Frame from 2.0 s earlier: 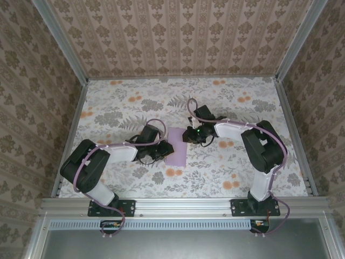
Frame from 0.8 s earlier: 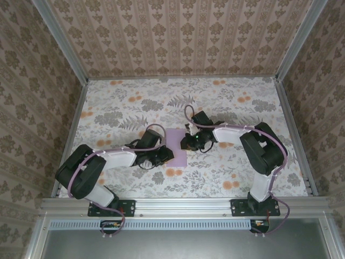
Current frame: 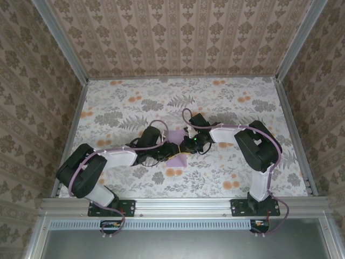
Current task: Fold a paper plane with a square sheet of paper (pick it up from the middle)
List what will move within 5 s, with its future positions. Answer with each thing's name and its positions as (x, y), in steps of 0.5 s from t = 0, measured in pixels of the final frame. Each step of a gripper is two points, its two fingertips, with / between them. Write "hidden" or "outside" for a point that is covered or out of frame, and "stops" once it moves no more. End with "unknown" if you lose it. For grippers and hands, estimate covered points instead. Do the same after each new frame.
robot's left gripper: (176, 154)/(180, 152) (177, 152)/(182, 149) (177, 151)/(183, 147) (175, 156)/(177, 154) (173, 157)/(175, 155) (178, 158)/(181, 156) (178, 158)/(180, 157) (172, 158)/(172, 158) (168, 156)/(168, 155) (169, 155)/(171, 154) (173, 149)/(178, 146)
robot's right gripper: (180, 152)/(182, 152) (181, 151)/(183, 152) (183, 148)/(184, 148) (185, 153)/(187, 153) (185, 147)/(187, 147) (187, 147)/(188, 148) (187, 147)/(188, 148) (185, 143)/(188, 144) (178, 139)/(180, 140) stops

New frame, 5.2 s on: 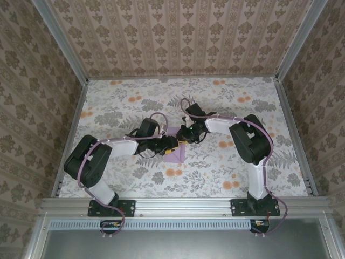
robot's right gripper: (177, 141)/(180, 141) (179, 141)/(184, 142) (179, 145)/(183, 146) (181, 146)/(181, 146) (184, 146)/(184, 146) stops

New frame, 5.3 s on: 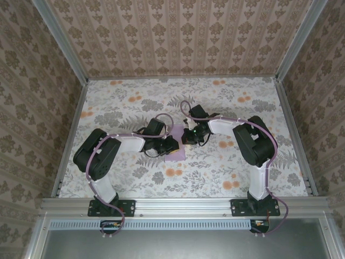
robot's right gripper: (183, 143)/(183, 143) (183, 143)/(183, 143) (183, 141)/(186, 141) (182, 153)/(183, 153) (182, 156)/(182, 156) stops

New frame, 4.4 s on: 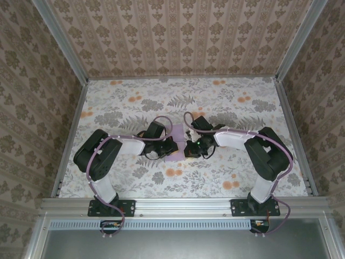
robot's left gripper: (177, 150)/(177, 150) (177, 151)/(178, 150) (179, 151)/(180, 151) (178, 151)/(178, 151) (162, 142)/(162, 142) (172, 145)/(172, 145) stops
robot's right gripper: (185, 157)/(185, 157) (183, 157)/(184, 157) (184, 157)/(184, 157) (184, 157)/(184, 157) (184, 157)/(185, 157) (184, 157)/(185, 157) (184, 157)/(185, 157) (177, 150)/(177, 150) (175, 151)/(175, 151) (182, 156)/(182, 156) (189, 152)/(192, 153)

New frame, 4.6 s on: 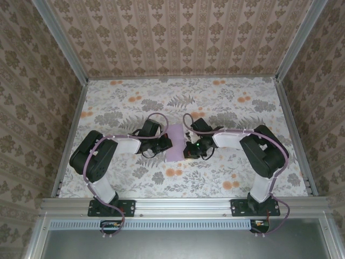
purple paper sheet: (175, 142) (175, 142) (175, 142) (175, 142) (175, 141) (176, 139) (177, 138) (175, 137) (154, 126) (141, 125) (151, 132)
robot's left gripper: (171, 146)/(171, 146) (169, 145)/(172, 143) (156, 141)/(167, 134) (153, 143)/(166, 136) (162, 145)/(172, 139) (170, 142)/(175, 138) (173, 138)/(176, 136) (174, 138)/(174, 138) (151, 122)/(151, 122) (143, 124)/(144, 124) (158, 134)/(159, 135)
robot's right gripper: (185, 158)/(185, 158) (186, 147)/(191, 148) (178, 138)/(185, 139) (178, 139)/(182, 140) (182, 138)/(182, 138) (183, 136)/(183, 136) (183, 135)/(184, 136) (189, 123)/(199, 127) (200, 120)/(214, 123) (203, 120)/(218, 123) (207, 119)/(223, 123)

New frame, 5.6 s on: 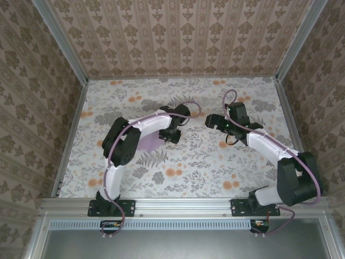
purple paper sheet: (155, 133) (155, 133) (155, 133) (155, 133) (155, 133) (157, 133) (162, 132) (166, 134) (165, 137) (166, 138) (171, 140)
robot's left gripper: (165, 139)/(172, 141) (167, 140)/(173, 140) (168, 140)/(168, 140) (167, 139)/(167, 139) (135, 145)/(150, 138) (138, 148)/(154, 139) (152, 139)/(165, 132) (156, 134)/(169, 128) (131, 142)/(144, 132) (126, 144)/(139, 132) (134, 142)/(148, 133)
robot's right gripper: (208, 121)/(224, 125) (204, 126)/(215, 130) (178, 131)/(180, 132) (173, 136)/(174, 136) (173, 136)/(174, 136) (173, 136)/(174, 136) (173, 136)/(174, 136) (181, 128)/(182, 129) (160, 133)/(162, 133) (156, 144)/(158, 144) (167, 151)/(169, 150)

